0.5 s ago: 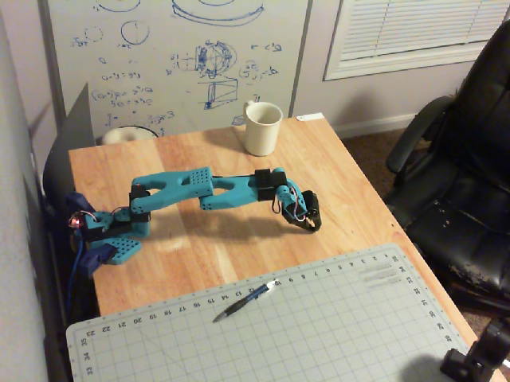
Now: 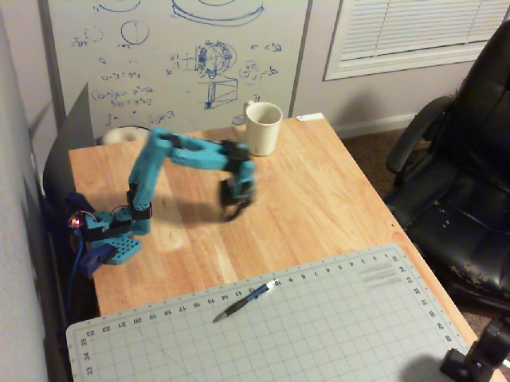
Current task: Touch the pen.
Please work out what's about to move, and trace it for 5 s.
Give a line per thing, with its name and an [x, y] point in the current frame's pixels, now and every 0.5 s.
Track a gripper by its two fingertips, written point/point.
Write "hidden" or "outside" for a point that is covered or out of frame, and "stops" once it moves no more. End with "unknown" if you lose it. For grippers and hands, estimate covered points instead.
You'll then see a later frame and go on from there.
black robot gripper: [224, 220]/[227, 220] [207, 222]/[210, 220] [190, 223]/[194, 220] [186, 223]/[190, 220] [188, 221]/[192, 219] [201, 206]/[205, 203] [214, 175]/[216, 172] [249, 178]/[252, 175] [279, 232]/[282, 230] [273, 269]/[277, 267] [269, 277]/[273, 276]

